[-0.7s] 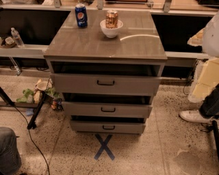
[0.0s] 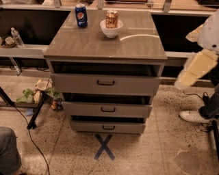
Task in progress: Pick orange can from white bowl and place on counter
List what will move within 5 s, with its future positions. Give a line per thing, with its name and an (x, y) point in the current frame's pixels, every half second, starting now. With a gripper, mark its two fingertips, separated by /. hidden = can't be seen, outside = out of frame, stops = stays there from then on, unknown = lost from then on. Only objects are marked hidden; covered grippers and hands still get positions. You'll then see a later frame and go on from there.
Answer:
robot gripper with yellow fingers: (179, 85)/(187, 38) (156, 60)/(180, 29) (144, 42)/(171, 22) (135, 33)/(161, 18) (121, 32)/(148, 19) (109, 25)/(133, 16) (105, 23)/(127, 15) (102, 22)/(125, 14) (99, 21)/(120, 14) (97, 20)/(118, 13) (100, 18)/(117, 13)

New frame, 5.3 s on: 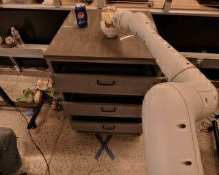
orange can: (110, 18) (117, 12) (130, 11) (134, 18) (132, 26) (130, 29) (128, 32) (130, 33) stops
robot gripper with yellow fingers: (103, 16)/(115, 13) (109, 9)/(122, 6) (123, 5)/(136, 3) (125, 13)/(139, 10) (124, 21)/(138, 18) (122, 25)/(136, 22) (120, 28)/(134, 25) (120, 29)/(138, 26) (119, 31)/(141, 26) (127, 27)/(148, 23) (136, 22)/(156, 18)

